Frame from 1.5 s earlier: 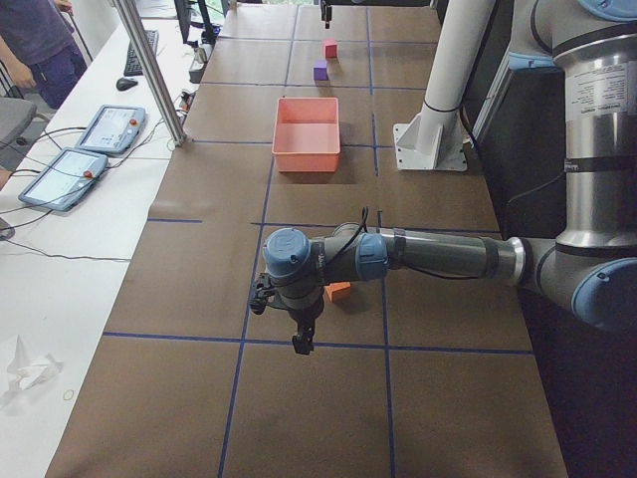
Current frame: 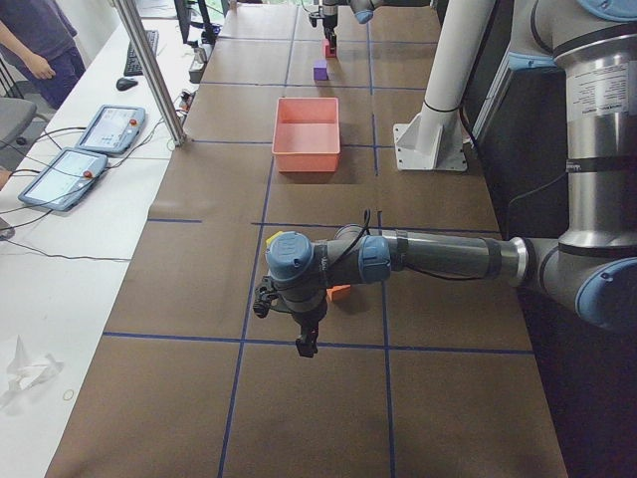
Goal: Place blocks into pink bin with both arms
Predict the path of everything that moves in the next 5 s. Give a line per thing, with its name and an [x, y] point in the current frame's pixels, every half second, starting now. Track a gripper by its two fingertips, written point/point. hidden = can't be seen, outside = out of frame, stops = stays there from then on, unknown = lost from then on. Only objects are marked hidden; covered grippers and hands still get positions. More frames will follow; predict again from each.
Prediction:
red block: [329, 48] [322, 47] [314, 59] [315, 83] [319, 110] [322, 126] stops
yellow block: [280, 247] [280, 247] [280, 247] [280, 247] [280, 247] [280, 247] [280, 247] [280, 247] [281, 248] [282, 247] [280, 231]
robot's left gripper: [314, 351]/[322, 315] [314, 351]/[322, 315] [312, 349]/[321, 313] [308, 340]/[318, 305] [280, 316]/[295, 284] [260, 282]/[278, 255] [265, 250]/[286, 231] [265, 246]/[288, 230] [269, 252]/[290, 236] [277, 255]/[297, 238] [281, 253]/[296, 240]
robot's right gripper: [335, 55]/[331, 48] [329, 55]/[326, 50] [317, 63]/[316, 57] [319, 97]/[321, 89] [324, 115]/[328, 103] [317, 105]/[321, 93] [309, 84]/[310, 73] [307, 75]/[308, 64] stops

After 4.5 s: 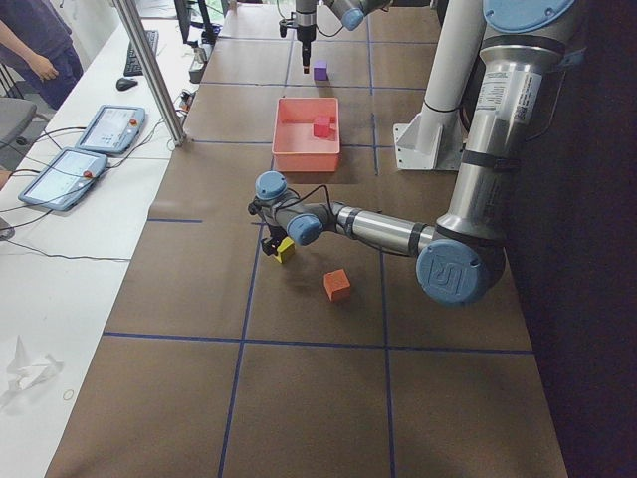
yellow block: [282, 248] [280, 232] [278, 217] [288, 197] [304, 174] [318, 152] [317, 155] [317, 155] [317, 155] [317, 155] hidden
robot's left gripper: [277, 254]/[297, 238] [280, 254]/[297, 240] [279, 232]/[289, 221] [276, 186]/[283, 173] [299, 142]/[303, 131] [310, 135]/[316, 117] [311, 135]/[316, 117] [311, 135]/[316, 117] [311, 136]/[317, 118] [311, 140]/[318, 123] [304, 162]/[318, 146]
robot's right gripper: [309, 75]/[310, 64] [308, 73]/[308, 62] [305, 62]/[304, 52] [310, 49]/[306, 39] [322, 44]/[317, 34] [320, 56]/[318, 47] [320, 69]/[319, 59] [322, 74]/[321, 63] [324, 78]/[324, 69] [318, 81]/[317, 74] [305, 87]/[306, 79]

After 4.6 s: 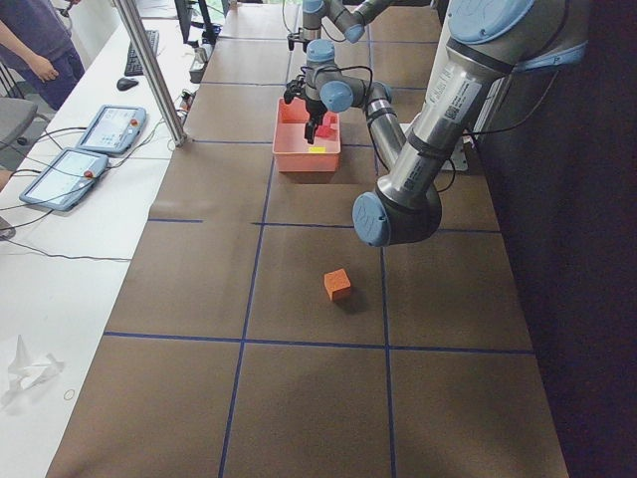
purple block: hidden hidden [305, 103] [305, 121] [306, 129] stops
robot's left gripper: [310, 144]/[319, 127] [301, 172]/[317, 156] [296, 210]/[316, 194] [307, 246]/[328, 228] [324, 275]/[335, 250] [337, 283]/[333, 256] [341, 294]/[336, 267] [341, 298]/[336, 272] [338, 298]/[333, 272] [340, 300]/[336, 276] [338, 292]/[336, 276]
robot's right gripper: [314, 83]/[313, 76] [304, 89]/[305, 81] [303, 108]/[306, 100] [306, 117]/[311, 104] [307, 116]/[312, 104] [310, 113]/[314, 101] stops

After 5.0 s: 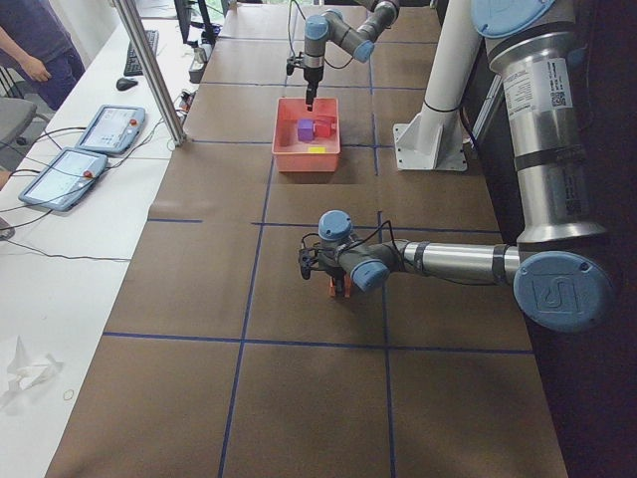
orange block: [340, 284] [323, 244] [309, 199] [301, 144] [295, 131] [290, 138] [287, 142] hidden hidden [287, 142] [287, 142]
robot's left gripper: [339, 294]/[336, 277] [325, 259]/[325, 243] [300, 206]/[300, 192] [297, 148]/[297, 136] [305, 122]/[303, 110] [307, 131]/[304, 113] [299, 159]/[304, 140] [275, 213]/[289, 192] [278, 303]/[293, 273] [312, 356]/[321, 320] [317, 366]/[326, 330]
robot's right gripper: [312, 112]/[316, 100] [314, 107]/[317, 95] [306, 85]/[307, 74] [306, 54]/[303, 44] [315, 31]/[310, 22] [319, 27]/[314, 19] [330, 14]/[323, 5] [343, 3]/outside stops

